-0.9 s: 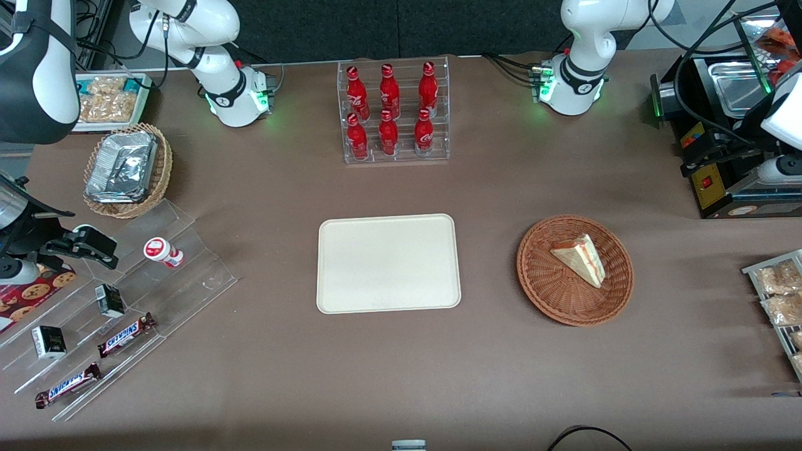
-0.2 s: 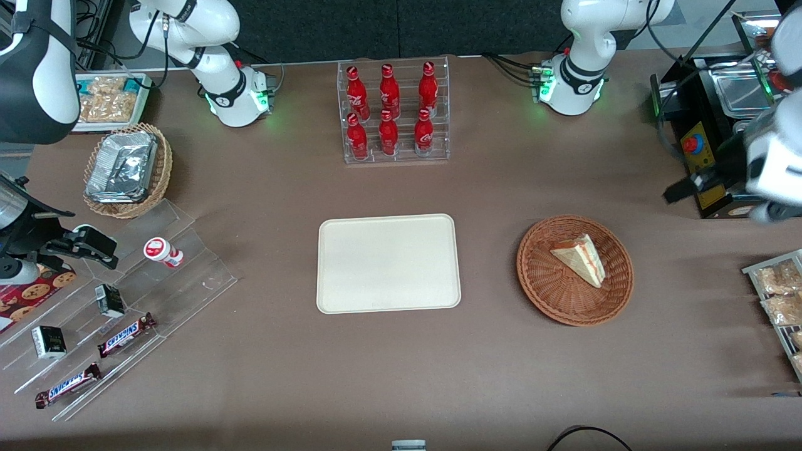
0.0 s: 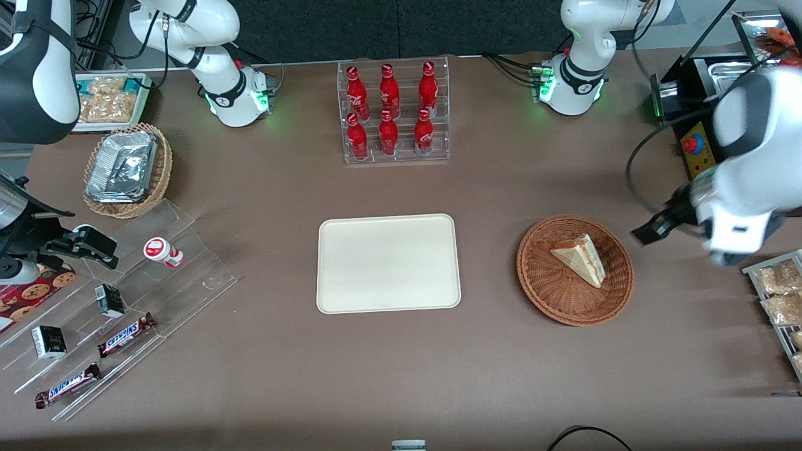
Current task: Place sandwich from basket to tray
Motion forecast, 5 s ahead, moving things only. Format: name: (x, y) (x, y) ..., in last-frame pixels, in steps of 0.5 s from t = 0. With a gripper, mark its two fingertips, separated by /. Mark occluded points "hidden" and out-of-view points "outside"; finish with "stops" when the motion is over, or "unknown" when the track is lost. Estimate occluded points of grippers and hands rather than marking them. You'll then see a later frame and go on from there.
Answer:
triangular sandwich: (580, 259) (580, 259) (580, 259) (580, 259) (577, 260) (551, 263) (484, 264) (417, 265) (392, 265) (388, 263) (385, 262)
gripper: (638, 233)/(669, 206) (605, 260)/(627, 232) (594, 263)/(612, 236) (578, 271)/(596, 245) (573, 266)/(582, 254) (564, 262)/(572, 255) (473, 252)/(481, 249) (409, 261)/(415, 260) (386, 256)/(392, 255) (374, 258)/(398, 257) (443, 248)/(484, 247)

